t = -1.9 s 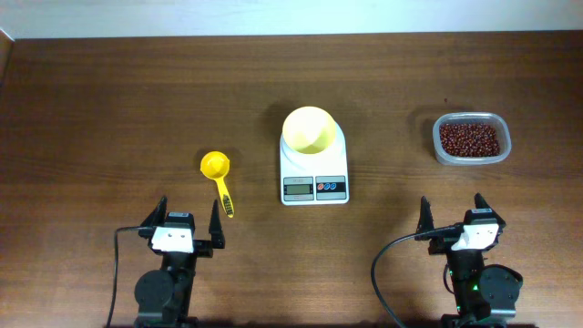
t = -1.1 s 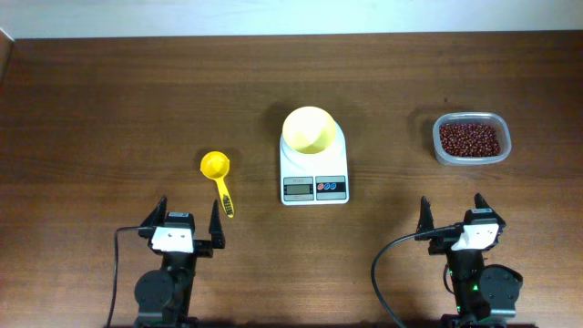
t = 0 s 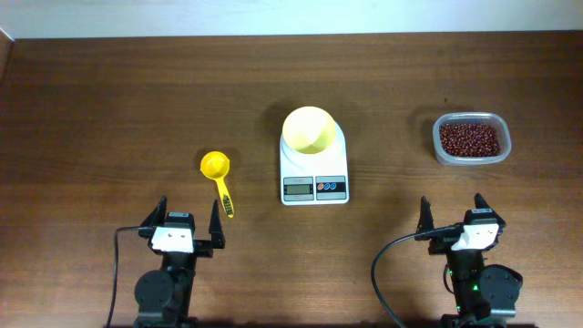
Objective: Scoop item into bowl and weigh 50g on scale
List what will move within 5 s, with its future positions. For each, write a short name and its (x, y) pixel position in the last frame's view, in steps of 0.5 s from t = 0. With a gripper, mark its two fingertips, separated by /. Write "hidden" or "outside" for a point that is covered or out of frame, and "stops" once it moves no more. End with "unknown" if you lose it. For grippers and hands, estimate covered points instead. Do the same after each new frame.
robot's left gripper: (167, 198)/(216, 201) (167, 198)/(216, 201) (167, 198)/(216, 201) (165, 198)/(214, 201) (136, 188)/(191, 184) (149, 133)/(201, 129) (179, 166)/(220, 165) (183, 162)/(223, 161) (198, 160)/(215, 159) (201, 155)/(218, 154) (208, 164)/(226, 163)

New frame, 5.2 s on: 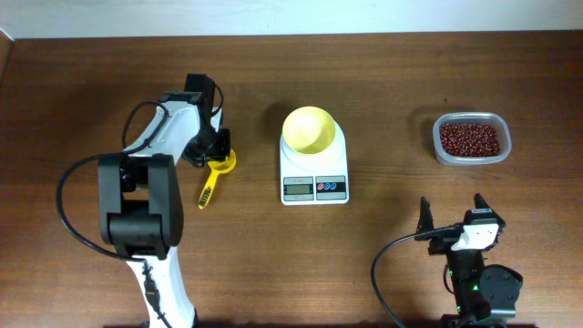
yellow plastic measuring scoop: (217, 174) (225, 163) (213, 120) (229, 127) (229, 129) (230, 130) (249, 127) (302, 127) (307, 128) (313, 128) (319, 128)
robot's left gripper: (213, 162)/(223, 161) (216, 152)/(216, 152) (192, 114)/(192, 114) (205, 136)/(205, 136) (205, 141)/(205, 141) (204, 141)/(204, 141) (225, 142)/(225, 142) (276, 140)/(276, 140) (281, 141)/(281, 141) (284, 148)/(285, 138) (279, 166)/(288, 117)
robot's right gripper: (425, 198)/(475, 195) (425, 198)/(475, 195) (425, 198)/(475, 195) (425, 198)/(475, 195) (434, 189)/(489, 181) (370, 161)/(373, 145) (367, 154)/(366, 152) (322, 137)/(332, 138) (314, 132)/(318, 133) (316, 132)/(316, 132) (321, 131)/(321, 131)

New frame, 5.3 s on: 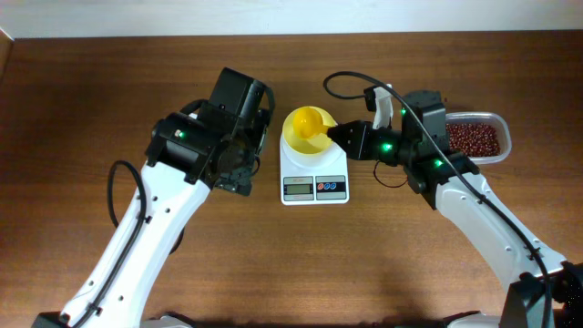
yellow plastic measuring scoop: (323, 128) (363, 127) (403, 126) (441, 125) (443, 125) (487, 121) (484, 127) stops
robot's left gripper: (248, 175)/(262, 125) (228, 178)/(243, 128) (227, 178)/(242, 128) (230, 151)/(230, 151) (278, 162)/(278, 162) (295, 163)/(295, 163) (316, 173)/(316, 173) (321, 188)/(321, 188) (319, 193)/(319, 193) (321, 187)/(321, 187) (321, 187)/(321, 187)
robot's right gripper: (330, 132)/(330, 132) (373, 127)/(373, 127) (433, 137)/(434, 137) (441, 138)/(441, 138) (443, 136)/(444, 136) (483, 131)/(483, 131) stops

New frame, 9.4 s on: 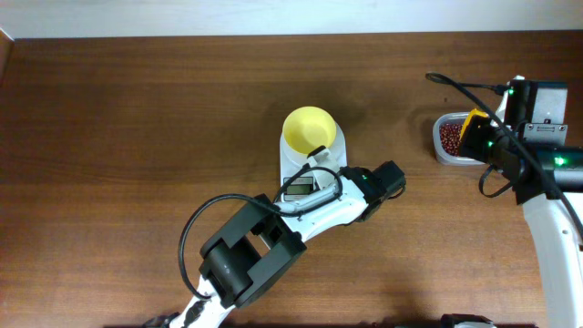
yellow plastic measuring scoop: (481, 128) (481, 128) (481, 128) (481, 128) (477, 136) (473, 143) stops
robot's left gripper: (318, 185)/(318, 185) (318, 185)/(318, 185) (320, 188)/(320, 188) (311, 185)/(311, 185) (265, 160)/(265, 160) (260, 174)/(260, 174) (284, 172)/(284, 172) (307, 194)/(307, 194) (315, 188)/(315, 188) stops
robot's right gripper: (478, 135)/(478, 135) (478, 135)/(478, 135) (478, 135)/(478, 135) (477, 135)/(478, 135) (477, 139)/(477, 139) (471, 147)/(471, 147) stops

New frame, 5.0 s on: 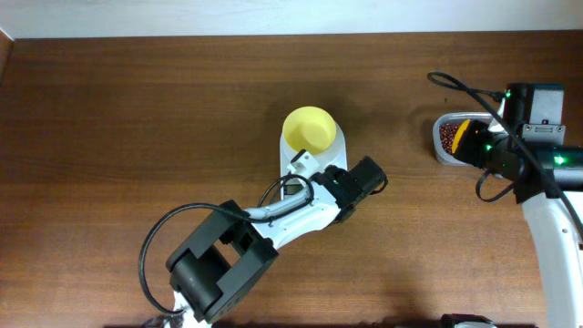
yellow plastic measuring scoop: (472, 140) (472, 140) (472, 140) (472, 140) (472, 141) (468, 149) (465, 154) (472, 157) (473, 163) (473, 169) (473, 169)
robot's left gripper: (319, 184)/(319, 184) (317, 186)/(317, 186) (318, 186)/(318, 186) (319, 186)/(319, 186) (312, 183)/(312, 183) (287, 173)/(287, 173) (266, 175)/(266, 175) (262, 172)/(262, 172) (287, 186)/(287, 186) (267, 168)/(309, 197) (266, 170)/(307, 199)
robot's right gripper: (472, 143)/(472, 143) (472, 143)/(472, 143) (472, 143)/(472, 143) (472, 143)/(472, 143) (472, 143)/(472, 143) (467, 158)/(467, 158) (464, 157)/(464, 157) (472, 159)/(472, 160) (474, 173)/(474, 173) stops

